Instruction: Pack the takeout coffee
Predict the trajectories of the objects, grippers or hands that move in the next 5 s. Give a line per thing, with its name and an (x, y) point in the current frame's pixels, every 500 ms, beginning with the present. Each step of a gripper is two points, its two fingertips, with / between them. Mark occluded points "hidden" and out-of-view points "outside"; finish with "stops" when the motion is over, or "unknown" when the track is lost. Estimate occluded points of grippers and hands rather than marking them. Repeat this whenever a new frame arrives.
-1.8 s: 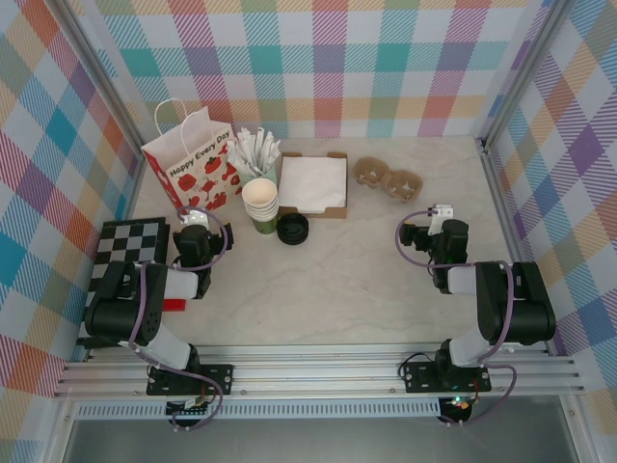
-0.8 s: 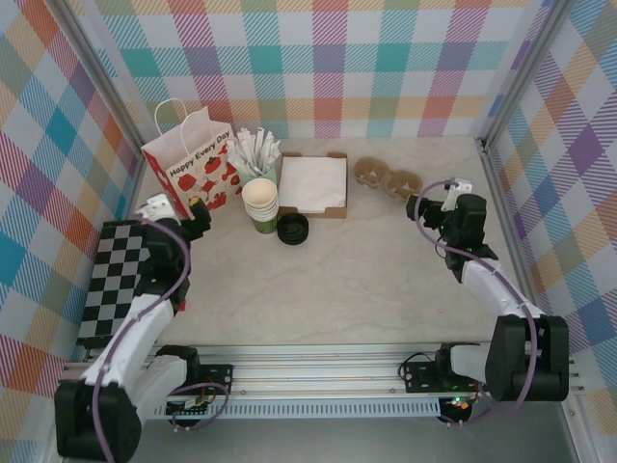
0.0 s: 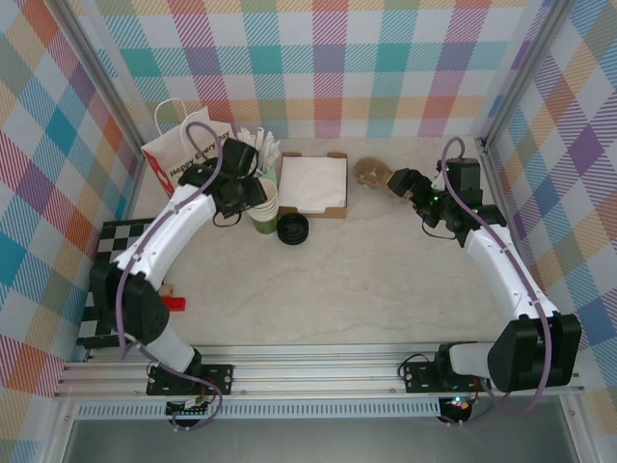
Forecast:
green paper cup: (261, 199) (264, 198) (266, 198) (261, 187) (259, 172) (259, 210) (262, 256) (267, 256) (268, 258) (271, 259) (280, 261)
robot's left gripper: (236, 206)/(257, 197) (246, 198)/(249, 197) (248, 196)/(248, 196) (244, 187)/(244, 187) (239, 172)/(239, 172) (231, 191)/(231, 191) (244, 254)/(244, 254) (249, 252)/(249, 252) (251, 252)/(251, 252) (253, 254)/(253, 254) (262, 255)/(262, 255)
robot's right gripper: (391, 183)/(413, 204) (390, 192)/(413, 214) (391, 193)/(415, 214) (390, 193)/(415, 213) (384, 193)/(410, 210) (330, 207)/(355, 214) (304, 216)/(321, 217) (305, 223)/(319, 223) (307, 226)/(316, 225) (308, 226)/(313, 225) (313, 219)/(318, 219)

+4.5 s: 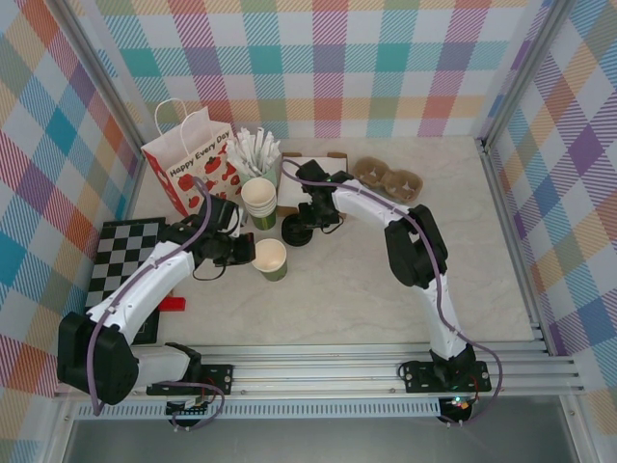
green paper cup: (271, 259) (280, 261) (297, 267) (305, 260) (311, 255) stops
black plastic lid: (297, 229) (302, 223) (323, 216) (345, 214) (356, 212) (336, 213) (333, 211) (332, 213) (332, 210) (333, 208) (334, 196)
robot's left gripper: (252, 254)/(252, 254) (261, 255)/(261, 255) (282, 258)/(282, 258) (296, 248)/(296, 248) (287, 236)/(312, 237) (303, 216)/(329, 219) (308, 217)/(324, 217) (316, 215)/(317, 215) (319, 210)/(319, 210) (318, 211)/(318, 211) (278, 198)/(310, 201)
robot's right gripper: (308, 226)/(313, 225) (313, 219)/(318, 219) (340, 215)/(343, 214) (372, 216)/(376, 216) (371, 211)/(375, 210) (349, 209)/(353, 208) (345, 207)/(349, 206) (339, 210)/(348, 209) (340, 206)/(352, 206) (342, 210)/(345, 210) (353, 185)/(355, 183)

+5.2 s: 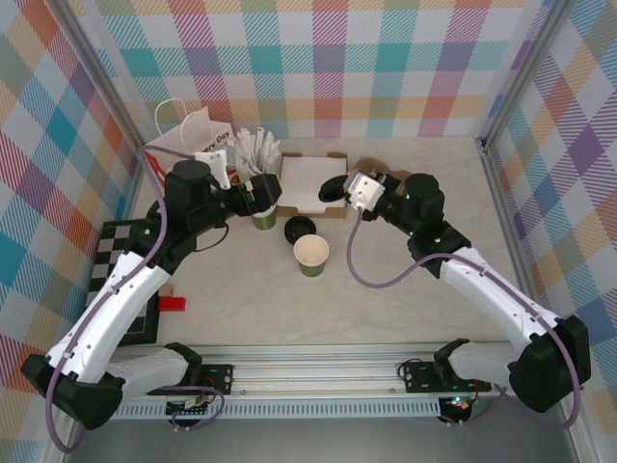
black plastic lid: (335, 189) (322, 195) (313, 202) (308, 205) (305, 205) (304, 205) (289, 212) (302, 238) (309, 245) stops
robot's left gripper: (248, 187)/(280, 182) (271, 191)/(290, 186) (285, 206)/(295, 204) (292, 207)/(296, 207) (294, 207)/(296, 207) (295, 206)/(295, 206) (271, 214)/(271, 214) (291, 243)/(291, 243) (297, 244)/(297, 244) stops
robot's right gripper: (346, 179)/(348, 176) (325, 187)/(325, 186) (314, 205)/(315, 204) (313, 204)/(313, 203) (308, 203)/(308, 201) (307, 205)/(307, 201) (330, 197)/(357, 166) (337, 230)/(362, 245) (331, 238)/(351, 252) (331, 242)/(349, 255) (330, 247)/(345, 258)

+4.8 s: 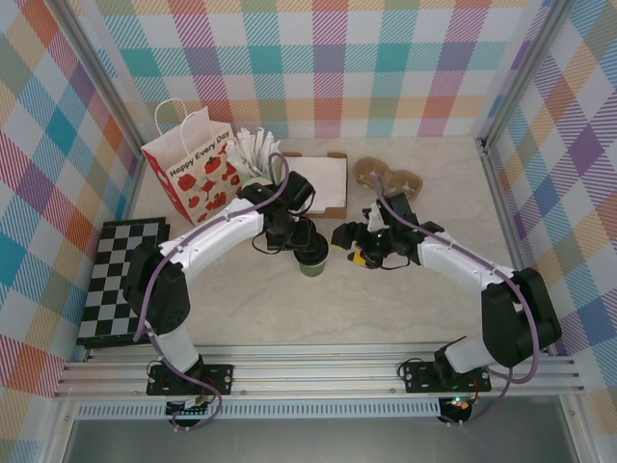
robot's left gripper: (299, 247)/(299, 247) (302, 247)/(302, 247) (302, 248)/(302, 248) (305, 248)/(305, 248) (304, 248)/(304, 248) (310, 241)/(310, 241) (311, 244)/(311, 244) (311, 246)/(311, 246) (310, 243)/(310, 243) (300, 242)/(300, 242) (293, 245)/(293, 245)
robot's right gripper: (331, 244)/(348, 257) (329, 249)/(342, 260) (330, 252)/(338, 259) (330, 254)/(339, 261) (330, 255)/(340, 264) (338, 233)/(349, 244) (332, 239)/(342, 250) (333, 244)/(341, 252) (333, 236)/(346, 248) (341, 233)/(359, 252) (331, 240)/(348, 256)

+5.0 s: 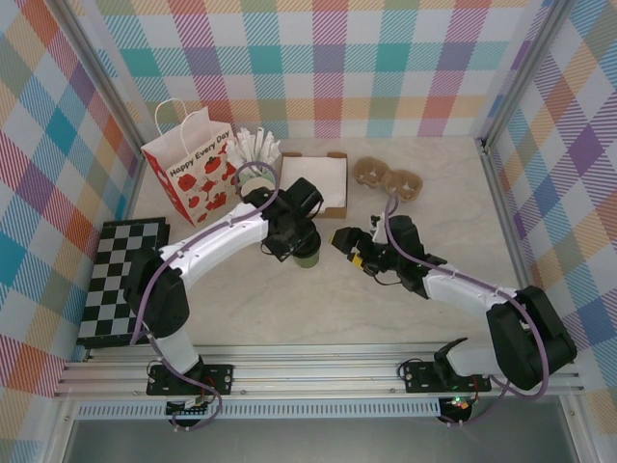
green paper cup: (306, 249) (306, 251) (305, 251) (305, 250) (307, 249) (315, 250) (320, 251) stops
black plastic lid: (305, 241) (305, 243) (304, 243) (304, 242) (307, 241) (315, 242) (320, 243) stops
robot's left gripper: (293, 246)/(293, 246) (295, 249)/(295, 249) (296, 248)/(296, 248) (296, 251)/(296, 251) (297, 246)/(297, 246) (302, 244)/(302, 244) (295, 241)/(319, 239) (258, 234)/(295, 223) (248, 268)/(279, 250) (262, 271)/(290, 252) (264, 273)/(292, 255)
robot's right gripper: (330, 241)/(347, 256) (319, 250)/(336, 263) (315, 252)/(331, 265) (317, 253)/(332, 268) (325, 248)/(341, 266) (335, 238)/(350, 255) (331, 232)/(347, 248) (330, 229)/(350, 238) (314, 237)/(339, 239) (310, 243)/(339, 241) (308, 246)/(334, 245)

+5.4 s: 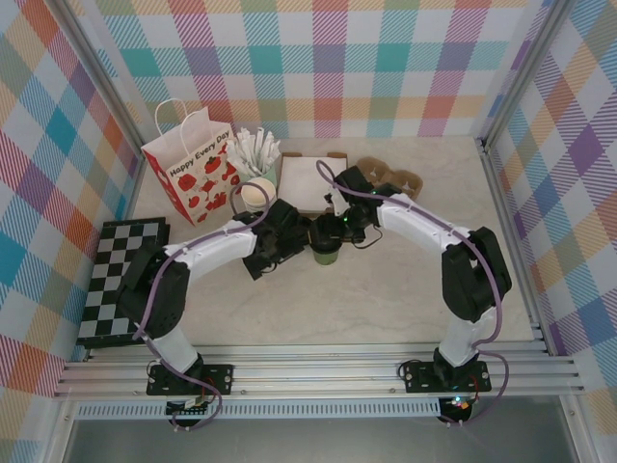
green paper cup: (326, 246) (367, 199) (367, 188) (360, 184) stops
black plastic lid: (326, 238) (368, 192) (368, 179) (362, 175) stops
brown pulp cup carrier: (388, 179) (388, 179) (388, 179) (389, 178) (389, 178) (389, 178) (390, 179) (397, 183) (404, 205) (375, 241) (349, 264)
robot's left gripper: (263, 269)/(292, 252) (236, 263)/(266, 243) (228, 257)/(259, 238) (233, 251)/(264, 233) (231, 250)/(262, 232) (216, 258)/(245, 237) (209, 261)/(236, 237) (208, 265)/(234, 240) (211, 265)/(236, 241) (212, 264)/(238, 240) (216, 265)/(243, 242)
robot's right gripper: (315, 240)/(337, 240) (369, 186)/(390, 194) (358, 181)/(377, 190) (349, 172)/(372, 183) (355, 163)/(381, 177) (416, 177)/(433, 191) (408, 187)/(416, 193) (416, 199)/(419, 200) (444, 222)/(445, 223) (403, 255)/(404, 255) (374, 265)/(382, 264)

